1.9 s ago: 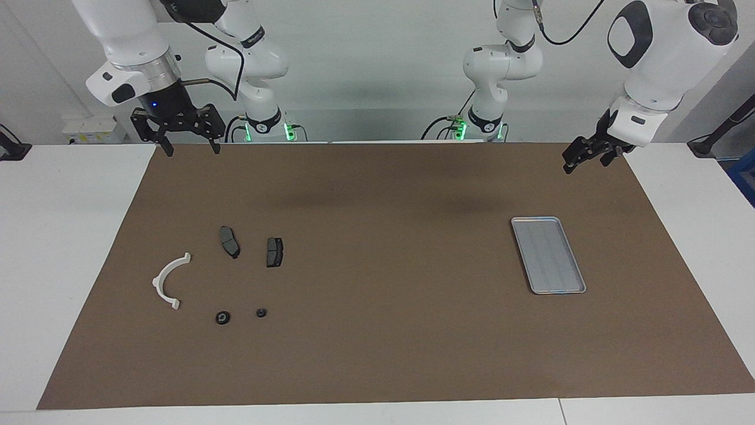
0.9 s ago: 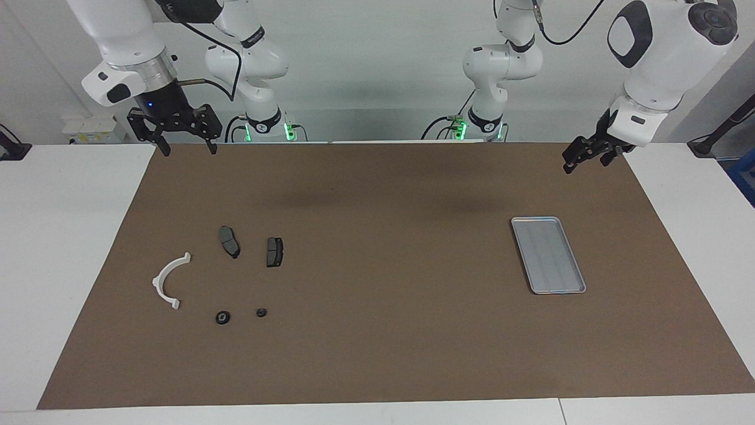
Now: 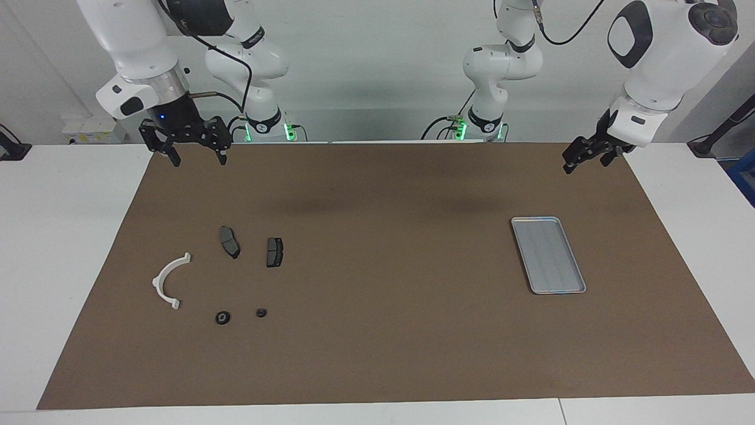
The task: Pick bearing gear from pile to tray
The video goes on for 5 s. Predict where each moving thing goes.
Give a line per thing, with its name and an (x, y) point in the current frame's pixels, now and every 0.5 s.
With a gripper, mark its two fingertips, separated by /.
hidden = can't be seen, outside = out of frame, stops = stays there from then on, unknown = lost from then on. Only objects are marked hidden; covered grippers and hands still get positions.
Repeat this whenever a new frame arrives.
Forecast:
small black bearing gear: (261, 313) (261, 313) (261, 313) (261, 313) (261, 313) (261, 313) (261, 313) (262, 311) (266, 266) (392, 205) (422, 233)
robot's right gripper: (179, 163)/(222, 162) (214, 235)/(253, 234) (237, 289)/(272, 289) (249, 312)/(283, 313) (246, 313)/(277, 314) (250, 314)/(273, 315) (253, 315)/(264, 316) (253, 310)/(262, 310) (273, 242)/(284, 243) (382, 203)/(392, 206) (418, 230)/(426, 233)

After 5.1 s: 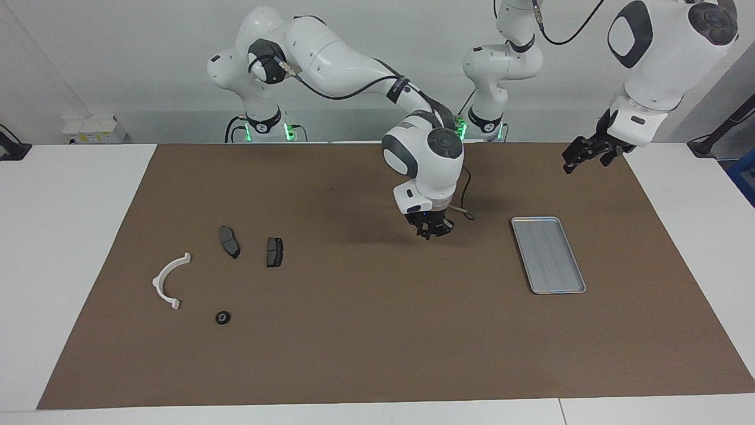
robot's left gripper: (570, 170)/(604, 162) (570, 170)/(604, 162) (570, 170)/(604, 162) (570, 170)/(604, 162) (570, 170)/(604, 162) (570, 170)/(604, 162) (561, 173)/(595, 164) (492, 210)/(520, 196) (427, 253)/(451, 237) (421, 260)/(445, 244) (415, 256)/(436, 241)
robot's right gripper: (420, 234)/(427, 238) (419, 246)/(426, 250) (406, 244)/(424, 254) (330, 245)/(368, 253) (228, 273)/(271, 271) (202, 298)/(241, 295) (195, 313)/(232, 312) (204, 316)/(239, 315) (205, 318)/(240, 317) (207, 321)/(242, 320) (213, 322)/(235, 322)

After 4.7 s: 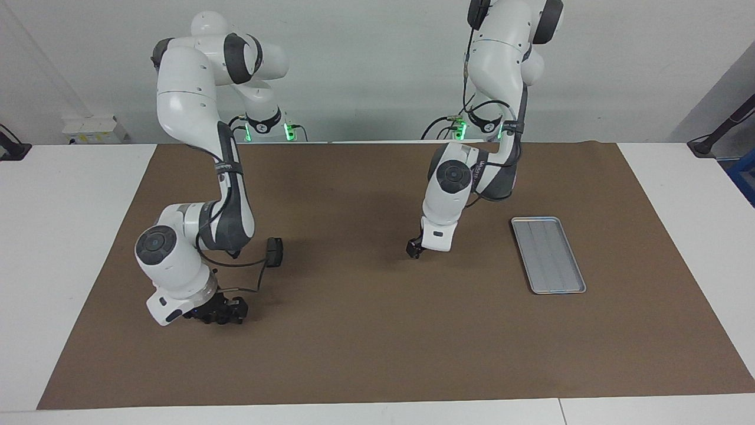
small black bearing gear: hidden hidden (421, 244) (425, 241) (509, 221) (525, 218) (539, 222) (536, 227) stops
larger black bearing gear: (222, 318) (222, 318) (221, 313) (220, 278) (277, 218) (371, 205) (424, 220) (426, 243) stops
robot's left gripper: (418, 257)/(439, 243) (414, 255)/(435, 240) (417, 252)/(428, 244) (433, 246)/(439, 242) (516, 224)/(523, 221) (532, 220)/(538, 218) (541, 223)/(548, 221) (538, 227)/(544, 226) (536, 231)/(542, 229) (531, 234)/(543, 230) (507, 237)/(531, 223)
robot's right gripper: (208, 321)/(239, 321) (217, 322)/(231, 322) (217, 321)/(230, 321) (212, 279)/(227, 278) (272, 216)/(288, 217) (376, 189)/(389, 194) (414, 219)/(425, 223) (420, 244)/(430, 249) (418, 246)/(431, 252) (381, 251)/(414, 263) (313, 264)/(351, 270)

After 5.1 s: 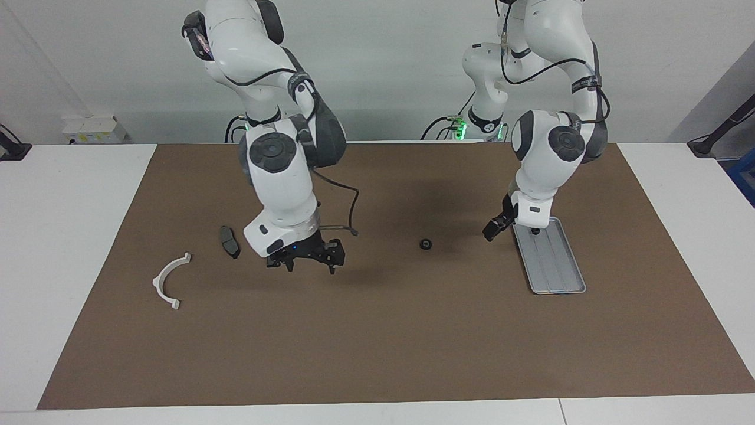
larger black bearing gear: (425, 244) (425, 244) (425, 244) (425, 244) (422, 245) (421, 246) (467, 254) (526, 257) (546, 259) stops
robot's left gripper: (490, 239)/(512, 223) (462, 243)/(483, 224) (434, 254)/(454, 235) (426, 257)/(442, 242) (422, 255)/(436, 242) (424, 253)/(431, 245) (468, 258)/(475, 251) (545, 259)/(553, 253) (550, 265)/(557, 259) (546, 266)/(553, 261) (548, 260)/(568, 245)
robot's right gripper: (292, 269)/(330, 272) (220, 275)/(262, 271) (178, 230)/(223, 227) (164, 171)/(210, 169) (167, 156)/(211, 155) stops

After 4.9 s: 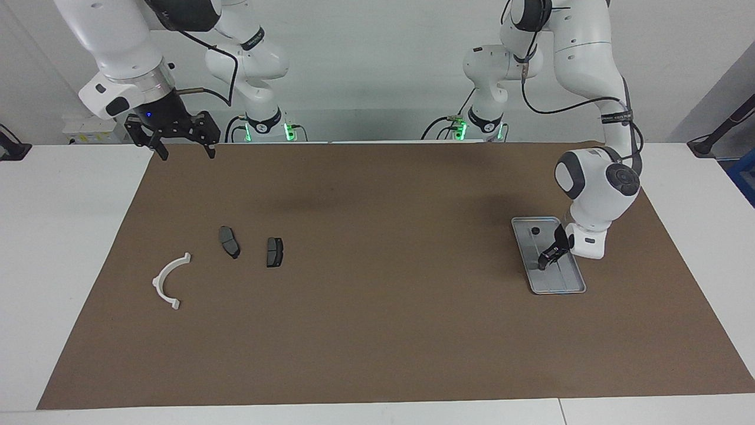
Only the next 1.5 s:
robot's left gripper: (546, 263)/(565, 250) (573, 201)/(598, 185) (586, 159)/(617, 146) (586, 160)/(620, 153)

